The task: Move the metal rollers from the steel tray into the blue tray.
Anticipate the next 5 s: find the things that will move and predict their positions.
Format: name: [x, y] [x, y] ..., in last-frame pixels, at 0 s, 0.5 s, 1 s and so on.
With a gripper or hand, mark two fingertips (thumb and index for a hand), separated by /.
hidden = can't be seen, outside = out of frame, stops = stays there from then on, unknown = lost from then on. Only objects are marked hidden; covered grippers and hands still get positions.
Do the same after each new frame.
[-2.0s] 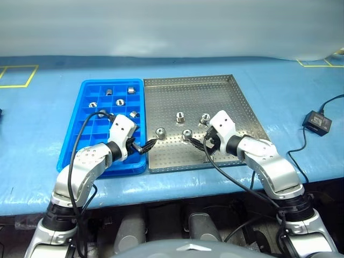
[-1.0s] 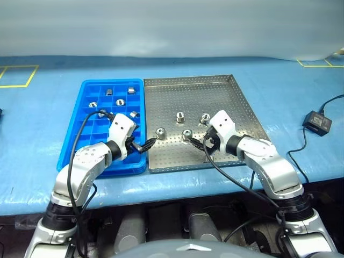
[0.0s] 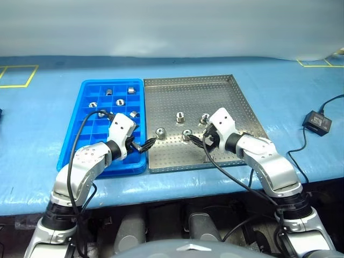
metal roller: [161, 133] [161, 133] [161, 133] [161, 133] [158, 133] [152, 134] [149, 133] [141, 122] [102, 117] [84, 118] hidden
metal roller: [187, 134] [187, 134] [187, 134] [187, 134] [185, 134] [179, 133] [177, 133] [179, 133] [187, 134] [190, 135] [190, 135]
metal roller: [181, 117] [181, 117] [181, 117] [180, 117] [178, 117] [171, 117] [168, 117] [171, 117] [180, 117] [183, 117] [183, 117]
metal roller: [205, 118] [205, 118] [205, 118] [205, 118] [203, 118] [196, 117] [193, 116] [194, 116] hidden hidden hidden
left gripper: [157, 138]/[139, 126] [157, 137]/[139, 125] [157, 137]/[139, 125] [159, 136]/[142, 124] [168, 135]/[154, 124] [160, 143]/[153, 130] [158, 137]/[151, 129] [152, 125]/[144, 117] [111, 111]/[101, 112] [94, 111]/[81, 112] [114, 107]/[94, 107]
right gripper: [187, 135]/[205, 121] [187, 135]/[205, 121] [187, 134]/[204, 121] [185, 134]/[200, 120] [181, 135]/[197, 119] [180, 135]/[196, 119] [180, 134]/[197, 118] [177, 138]/[194, 122] [171, 140]/[186, 124] [170, 139]/[184, 123] [172, 139]/[187, 123]

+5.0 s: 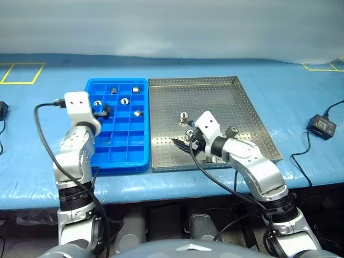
metal roller: hidden [81, 129] [72, 134] [67, 137] [65, 138] hidden [95, 123] [95, 123] [86, 127] [73, 133] [70, 135]
metal roller: [190, 135] [184, 134] [177, 133] [174, 132] [142, 122] [105, 137] [82, 148] [88, 157] hidden [70, 170] [66, 174]
metal roller: [184, 117] [180, 117] hidden hidden [164, 117] [180, 117] [188, 118] [188, 118] [181, 117] [171, 117] [161, 116]
metal roller: hidden [202, 118] [194, 116] [189, 116] [188, 116] hidden [214, 121] [214, 121] hidden [196, 116] [193, 116]
metal roller: [232, 132] [225, 129] [216, 126] [212, 125] hidden [228, 130] [237, 134] [237, 135] [234, 133] hidden hidden
left gripper: [107, 106]/[87, 106] [178, 124]/[163, 111] [183, 133]/[171, 122] [183, 133]/[174, 126] [153, 122]/[142, 116] [115, 136]/[102, 132] [93, 140]/[77, 139] [116, 119]/[97, 116] [166, 115]/[153, 107] [175, 120]/[166, 112] [166, 120]/[157, 112]
right gripper: [171, 139]/[187, 123] [183, 141]/[199, 124] [189, 143]/[206, 127] [190, 142]/[208, 127] [182, 141]/[198, 126] [172, 132]/[188, 117] [168, 135]/[184, 119] [171, 133]/[187, 118] [178, 131]/[195, 121] [181, 134]/[199, 130] [178, 137]/[195, 132]

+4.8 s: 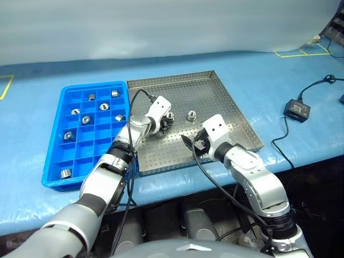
metal roller: [69, 136] [74, 133] [78, 130] hidden hidden [83, 128] [81, 129] [80, 129] [84, 127] [88, 126] [91, 124]
metal roller: [169, 117] [145, 115] [121, 113] [107, 128] hidden [100, 145] [98, 146] [98, 146] [101, 145] [104, 143] [106, 142]
metal roller: [191, 116] [196, 116] [200, 117] [211, 121] [212, 121] [207, 119] [202, 117] [191, 116] [169, 115] [146, 115] [132, 117]
metal roller: hidden hidden [223, 128] [234, 133] [234, 133] hidden [224, 128] [225, 129] [228, 131] [231, 132] [234, 134]
left gripper: [174, 120]/[166, 112] [152, 119]/[140, 112] [130, 118]/[114, 112] [114, 132]/[101, 126] [128, 129]/[114, 123] [153, 133]/[140, 125] [164, 139]/[153, 128] [157, 140]/[144, 130] [138, 140]/[124, 132] [120, 140]/[103, 135] [116, 140]/[98, 136]
right gripper: [181, 135]/[199, 132] [172, 142]/[187, 132] [162, 149]/[175, 131] [158, 149]/[170, 131] [163, 144]/[177, 128] [181, 128]/[194, 115] [191, 116]/[203, 108] [184, 117]/[195, 110] [162, 118]/[174, 111] [140, 119]/[153, 111] [127, 121]/[139, 112]
human hand: outside outside [330, 225]/[325, 227] [334, 210]/[329, 215] [334, 202]/[328, 210] [328, 192]/[322, 202] [323, 184]/[317, 195] [321, 183]/[316, 195] [323, 188]/[318, 199] [325, 192]/[321, 203] [300, 161]/[295, 169]

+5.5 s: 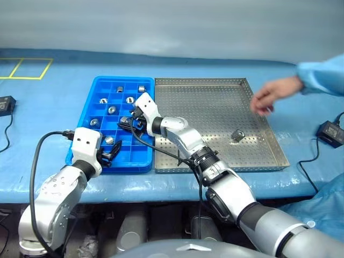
metal roller: [95, 123] [93, 123] [83, 128] [80, 129] [80, 130] [82, 129] [83, 128] [84, 127] [85, 127] [88, 126] [92, 124]
metal roller: hidden [87, 157] [78, 164] [75, 166] [75, 166] [76, 165] [78, 164] [79, 163] [80, 162] hidden hidden
metal roller: [109, 140] [108, 141] [100, 145] [97, 147] [97, 147] [98, 146] [99, 145] [101, 144] [102, 144] hidden [109, 141]
metal roller: [125, 121] hidden [111, 128] [168, 121] [182, 124] [187, 127] [186, 127] [187, 127] [189, 127] [170, 124] [138, 121]
metal roller: [238, 135] [237, 135] hidden hidden hidden hidden [227, 130] [229, 131] [230, 131] [231, 132] [235, 134]
left gripper: [121, 140]/[104, 135] [153, 135]/[139, 127] [172, 134]/[160, 125] [177, 137]/[165, 127] [177, 139]/[165, 130] [173, 139]/[161, 130] [169, 138]/[156, 130] [165, 138]/[152, 130] [161, 136]/[147, 128] [145, 139]/[130, 132] [124, 141]/[108, 136]
right gripper: [118, 124]/[131, 113] [168, 128]/[182, 117] [198, 144]/[210, 134] [197, 154]/[208, 147] [197, 153]/[207, 148] [190, 141]/[202, 134] [176, 128]/[189, 119] [175, 122]/[187, 113] [180, 123]/[190, 115] [160, 124]/[169, 116] [123, 123]/[132, 113]
human hand: [257, 106]/[252, 111] [146, 105]/[143, 105] [117, 127]/[110, 122] [171, 119]/[163, 117] [262, 134]/[254, 135] outside outside outside outside outside outside

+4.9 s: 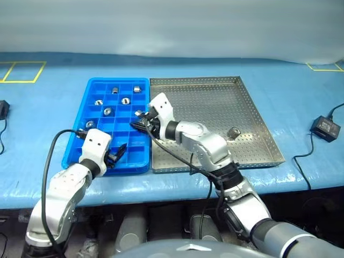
metal roller: [90, 125] [98, 121] [100, 120] [96, 121] [83, 128] [55, 147] [30, 164] [22, 172] [22, 173] [21, 174] [20, 175]
metal roller: hidden hidden hidden hidden [78, 164] [54, 187] [35, 207] [29, 215] [28, 216] [27, 217] [27, 219]
metal roller: hidden [113, 139] [114, 138] [111, 139] hidden hidden [55, 177] [48, 184] [48, 185] stops
metal roller: [144, 123] [136, 118] [142, 121] hidden hidden hidden [84, 144] [77, 148] [77, 148] stops
metal roller: [233, 133] [241, 137] [243, 139] hidden hidden hidden [192, 116] [184, 115] [182, 113] [180, 112] [178, 111]
left gripper: [126, 144]/[110, 139] [124, 140]/[107, 135] [130, 139]/[113, 135] [148, 130]/[132, 124] [171, 118]/[158, 111] [192, 124]/[181, 113] [200, 125]/[192, 113] [192, 118]/[185, 109] [187, 113]/[181, 106] [184, 111]/[178, 105] [183, 109]/[175, 103]
right gripper: [130, 124]/[140, 115] [121, 117]/[131, 108] [124, 111]/[137, 102] [158, 107]/[171, 101] [199, 109]/[213, 104] [214, 119]/[229, 113] [223, 125]/[239, 119] [221, 126]/[237, 121] [217, 127]/[233, 121] [214, 127]/[230, 121] [212, 126]/[228, 120]
human hand: outside outside outside outside outside outside [286, 154]/[278, 152] [266, 131]/[260, 127] [258, 128]/[252, 124] [241, 119]/[236, 116] [217, 103]/[213, 102]

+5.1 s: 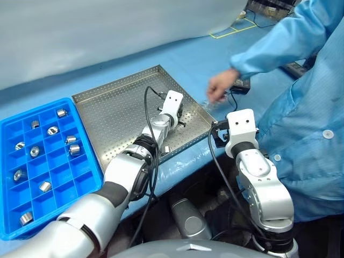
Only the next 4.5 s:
metal roller: [19, 175] [35, 162] [55, 145] [73, 134] [80, 130] [80, 130] [83, 128] [90, 125] [97, 121] [105, 118]
metal roller: [26, 219] [38, 204] [54, 185] hidden hidden hidden hidden hidden hidden hidden
metal roller: [45, 187] hidden hidden hidden hidden hidden hidden [108, 141] [112, 140] [118, 137]
metal roller: [74, 149] [88, 142] [105, 132] [121, 127] [127, 125] [127, 125] [130, 124] [137, 123] [156, 116] [184, 106]
metal roller: [177, 111] [171, 120] [164, 133] [173, 133] [180, 133] [182, 133] [173, 134] [150, 135] [139, 130] [137, 120]
left gripper: [182, 109]/[175, 103] [169, 118]/[163, 113] [149, 131]/[145, 127] [143, 133]/[138, 129] [139, 133]/[135, 130] [139, 133]/[133, 130] [131, 135]/[125, 132] [116, 140]/[111, 138] [113, 144]/[108, 142] [117, 147]/[111, 145]
right gripper: [212, 126]/[227, 120] [184, 136]/[199, 128] [164, 145]/[178, 135] [161, 135]/[174, 126] [165, 130]/[177, 122] [172, 131]/[182, 124] [165, 134]/[175, 127] [142, 139]/[155, 131] [131, 134]/[144, 126] [127, 121]/[139, 114]
human hand: [212, 100]/[209, 99] [178, 111]/[168, 105] [172, 124]/[162, 119] [274, 147]/[269, 149] [315, 156]/[315, 162] [270, 127]/[268, 128] [170, 99]/[166, 95] [150, 118]/[144, 112] [159, 119]/[152, 112] [188, 108]/[180, 101]

